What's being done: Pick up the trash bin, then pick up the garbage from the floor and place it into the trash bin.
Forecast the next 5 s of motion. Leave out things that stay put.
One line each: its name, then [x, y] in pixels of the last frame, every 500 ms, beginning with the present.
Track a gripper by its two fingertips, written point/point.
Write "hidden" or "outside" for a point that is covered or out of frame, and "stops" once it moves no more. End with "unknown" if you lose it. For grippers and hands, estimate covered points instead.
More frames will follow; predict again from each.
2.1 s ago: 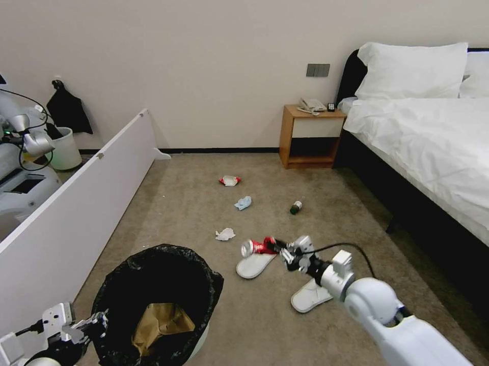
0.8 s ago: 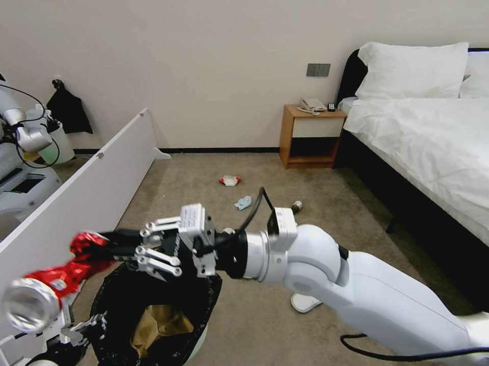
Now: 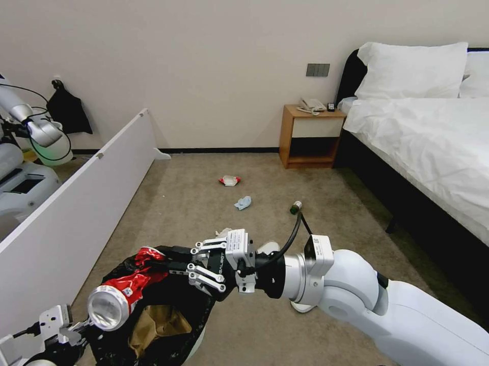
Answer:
crushed red soda can: [127, 288] [141, 281] [160, 293] [181, 319] [182, 319] [182, 319] [182, 319] [179, 319] stops
white slipper: [316, 293] [316, 293] [316, 293] [316, 293] [316, 293] [316, 293] [316, 293] [316, 293] [316, 293] [318, 296] [320, 304]
robot's right gripper: [158, 258]/[157, 263] [171, 252]/[169, 258] [178, 239]/[166, 270] [185, 231]/[164, 287] [272, 209]/[246, 239] [353, 214]/[320, 230] [409, 262]/[367, 268] [374, 308]/[338, 314] [371, 308]/[335, 315] stops

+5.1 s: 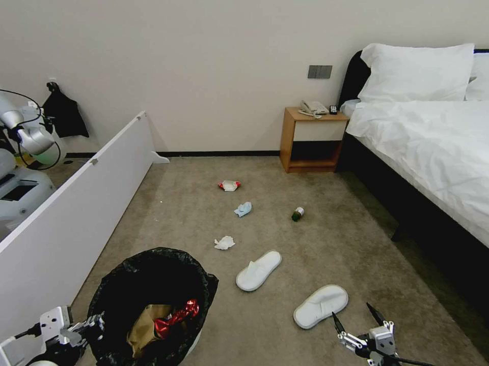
white slipper: [321, 307] [324, 319] [328, 331] [331, 343] [331, 343] [331, 343] [331, 343] [331, 343] [332, 343] [336, 340] [339, 337]
white slipper: [258, 271] [259, 280] [260, 290] [261, 300] stops
robot's left gripper: [104, 310]/[106, 310] [104, 309]/[105, 308] [105, 309]/[106, 309] [104, 310]/[105, 309] [104, 309]/[105, 309] [103, 310]/[104, 309] [100, 313]/[102, 312] [98, 317]/[99, 316] stops
robot's right gripper: [369, 308]/[334, 316] [370, 306]/[335, 314] [370, 305]/[336, 313] [371, 306]/[337, 314] [379, 314]/[352, 330] [370, 307]/[354, 333] [339, 304]/[331, 334] [327, 317]/[322, 348] [332, 329]/[326, 360] [345, 337]/outside [352, 336]/[346, 362]

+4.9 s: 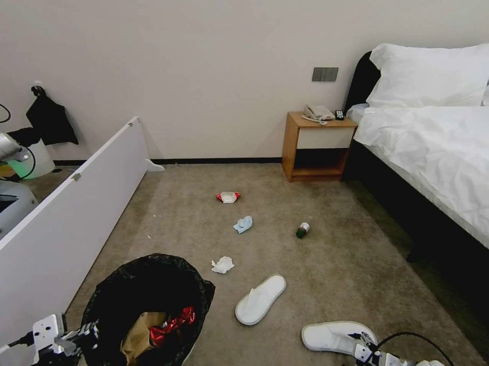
trash bin with black liner: [147, 316] [148, 315] [149, 314] [149, 314] [150, 314] [154, 315] [158, 315] stops
crushed red soda can: [172, 326] [172, 325] [173, 324] [174, 324] [175, 324] [178, 325] [182, 326] stops
white slipper: [339, 338] [340, 335] [341, 332] [338, 324] [333, 309] [318, 278] [294, 252] [255, 215] [198, 202] [142, 189] [128, 201]
robot's left gripper: [98, 318]/[99, 318] [99, 317]/[100, 316] [100, 316]/[101, 315] [100, 315]/[101, 315] [102, 315]/[103, 314] [107, 316]/[108, 315] [111, 315]/[112, 315] stops
robot's right gripper: [352, 336]/[346, 365] [351, 340]/[348, 352] [350, 345]/[350, 346] [351, 345]/[351, 345] [344, 321]/[344, 322] [330, 291]/[330, 291] [308, 269]/[308, 269] [280, 238]/[280, 238] [244, 221]/[244, 222] [194, 236]/[194, 236] [178, 268]/[178, 268]

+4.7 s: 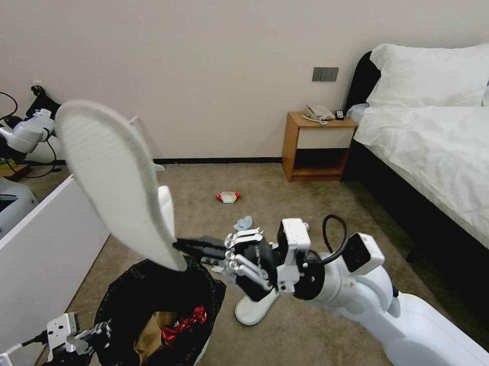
white slipper: [120, 184] [133, 213] [145, 242] [155, 262] [139, 307] [136, 328] [135, 330] [132, 331] stops
robot's left gripper: [111, 318]/[113, 317] [110, 318]/[112, 317] [111, 318]/[113, 317] [112, 319]/[113, 318] [112, 319]/[113, 319] [118, 323]/[119, 323] [119, 325]/[120, 324] [115, 327]/[117, 326] stops
robot's right gripper: [181, 251]/[180, 251] [186, 274]/[186, 275] [191, 286]/[191, 286] [193, 293]/[193, 293] [196, 280]/[193, 298] [201, 271]/[191, 319] [205, 266]/[193, 324] [255, 228]/[234, 262] [302, 235]/[276, 251] [294, 260]/[269, 273] [277, 274]/[253, 286]

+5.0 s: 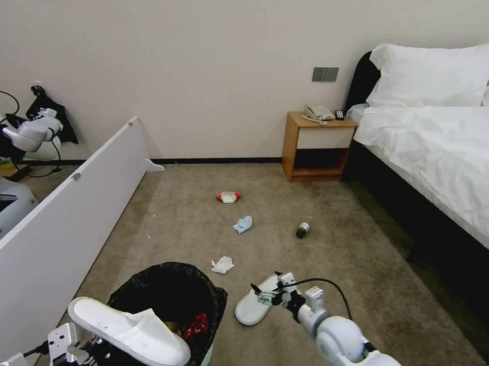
robot's right gripper: [277, 274]/[253, 286] [257, 281]/[232, 291] [263, 287]/[238, 297] [269, 288]/[245, 295] [272, 291]/[248, 299] [269, 289]/[245, 297] [264, 294]/[248, 299] [262, 300]/[260, 301] [259, 297]/[259, 297] [258, 298]/[250, 300] [258, 302]/[236, 302]

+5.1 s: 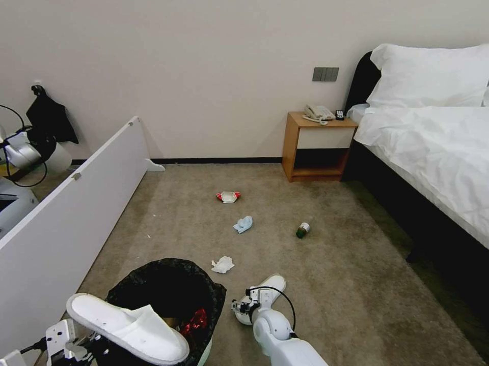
trash bin with black liner: [160, 321] [160, 322] [160, 322] [160, 322] [160, 321] [161, 320] [164, 321] [166, 326] [166, 328] stops
crushed red soda can: [183, 328] [183, 329] [183, 329] [183, 328] [184, 328] [185, 327] [188, 328] [189, 333] [189, 335] stops
white slipper: [129, 329] [129, 329] [129, 329] [129, 329] [129, 328] [131, 328] [134, 329] [135, 332] [135, 335] stops
white slipper: [261, 300] [261, 300] [261, 300] [261, 300] [259, 300] [255, 295] [260, 266] [267, 213] [214, 175] [157, 179] [146, 230]
robot's left gripper: [112, 324]/[113, 324] [111, 325]/[112, 325] [111, 325]/[113, 325] [112, 325]/[113, 324] [112, 324]/[113, 323] [112, 323]/[113, 322] [116, 323]/[118, 322] [118, 328]/[119, 327] [117, 331]/[118, 331] stops
robot's right gripper: [258, 303]/[234, 302] [258, 300]/[234, 297] [267, 294]/[248, 291] [263, 297]/[257, 296] [259, 298]/[259, 298] [249, 295]/[249, 295] [263, 264]/[263, 264] [270, 214]/[269, 214] [229, 168]/[229, 169] [155, 223]/[155, 223] [159, 261]/[159, 261]

